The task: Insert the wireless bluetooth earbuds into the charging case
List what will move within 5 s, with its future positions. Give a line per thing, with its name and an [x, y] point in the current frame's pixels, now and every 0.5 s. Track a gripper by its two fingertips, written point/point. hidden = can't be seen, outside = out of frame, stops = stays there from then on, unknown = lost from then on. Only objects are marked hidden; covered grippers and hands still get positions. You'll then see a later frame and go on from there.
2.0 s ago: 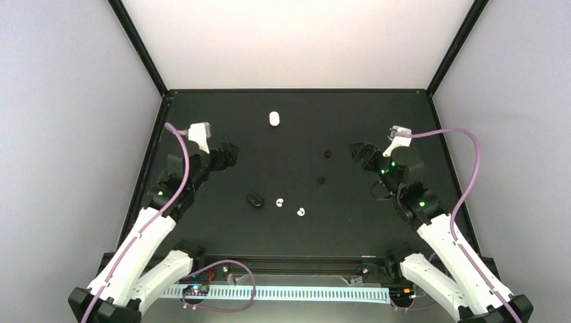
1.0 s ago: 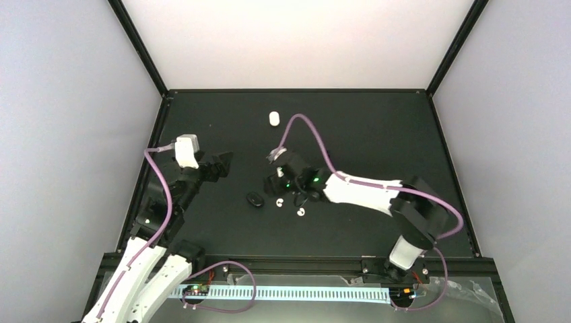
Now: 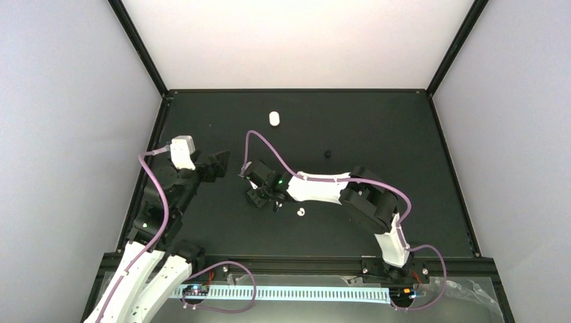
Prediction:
black charging case: [255, 200] [259, 201] [271, 203] [280, 197] [289, 191] [295, 186] [292, 186] [289, 186] [288, 186] [281, 177] [277, 184]
left gripper: [228, 152]/[228, 155] [228, 152]/[228, 155] [232, 153]/[232, 158] [244, 159]/[248, 167] [257, 165]/[264, 177] [269, 171]/[278, 185] [277, 177]/[282, 188] [286, 183]/[287, 190] [286, 181]/[287, 188] [281, 174]/[282, 182] [276, 180]/[277, 189]
right gripper: [249, 194]/[260, 206] [252, 197]/[263, 208] [265, 198]/[275, 210] [275, 192]/[283, 203] [285, 187]/[290, 196] [293, 182]/[296, 191] [292, 182]/[294, 191] [292, 182]/[293, 191] [294, 181]/[289, 193] [306, 185]/[292, 202] [307, 170]/[290, 196]

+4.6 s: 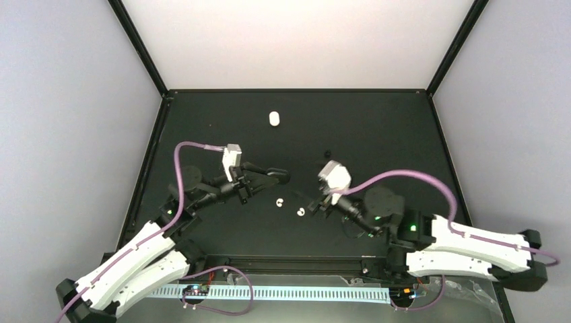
black charging case: [277, 176] [277, 185] [276, 195] [277, 195] stops
left gripper: [277, 172]/[278, 180] [275, 182]/[276, 191] [274, 192]/[274, 201] [275, 191]/[275, 201] [276, 190]/[276, 200] [274, 192]/[274, 202] [273, 194]/[273, 204] stops
right gripper: [318, 166]/[293, 192] [305, 171]/[289, 197] [292, 176]/[286, 202] [292, 176]/[285, 201] [293, 175]/[284, 199] [296, 172]/[286, 196] [298, 171]/[288, 193] [292, 177]/[286, 193] [286, 183]/[284, 193] [281, 187]/[283, 194] [283, 187]/[284, 194]

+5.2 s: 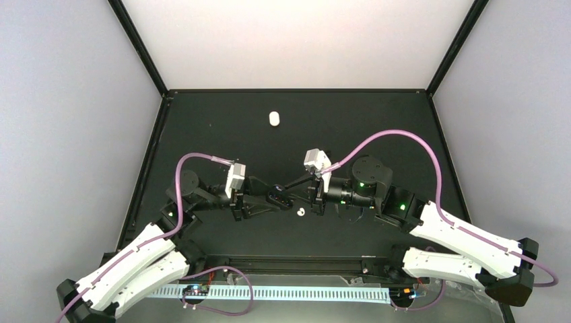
right gripper: [283, 187]/[285, 194] [285, 186]/[286, 192] [286, 185]/[288, 191] [287, 185]/[289, 191] [288, 184]/[289, 191] [288, 184]/[290, 190] [288, 185]/[290, 191] [288, 185]/[290, 191] [288, 184]/[290, 190] [288, 183]/[290, 191] [295, 174]/[291, 192]

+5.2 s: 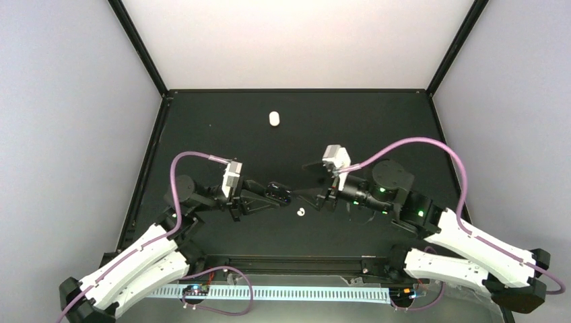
black charging case: [278, 194] [267, 195] stops
left gripper: [274, 191]/[277, 204] [264, 194]/[268, 207] stops
right gripper: [302, 167]/[292, 192] [316, 169]/[317, 182] [317, 173]/[320, 183] [312, 174]/[319, 183] [308, 175]/[316, 183] [306, 179]/[314, 186] [304, 178]/[313, 186] [307, 177]/[314, 185] [311, 176]/[315, 184] stops

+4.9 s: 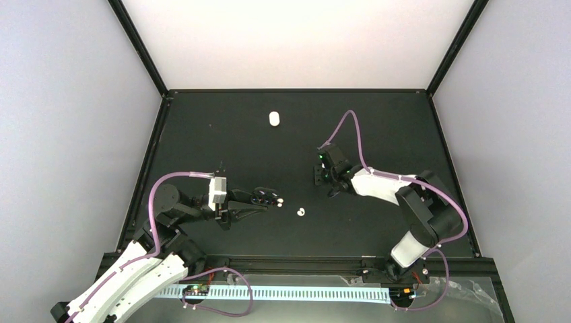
black earbud: hidden hidden hidden hidden hidden hidden hidden hidden hidden [310, 186] [300, 202]
right gripper: [315, 177]/[317, 186] [310, 177]/[312, 186] [306, 177]/[309, 186] [306, 178]/[309, 186] [309, 179]/[311, 186] [310, 180]/[312, 186] [311, 181]/[313, 186] [312, 181]/[314, 186] [316, 174]/[317, 179] [311, 181]/[311, 185] [299, 200]/[300, 204]

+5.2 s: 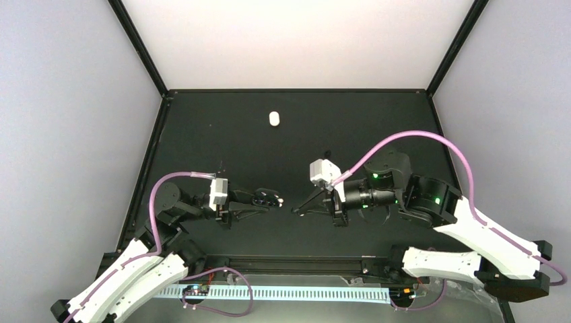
black earbud: [294, 211] [281, 211] [279, 207] [278, 207] stops
right gripper: [294, 209]/[294, 212] [281, 209]/[282, 212] [279, 205]/[280, 209] [278, 205]/[279, 209] [278, 205]/[279, 209] [276, 205]/[277, 209] [275, 205]/[276, 209] [275, 203]/[277, 209] [280, 200]/[283, 208] [277, 203]/[278, 207] [275, 203]/[277, 208]

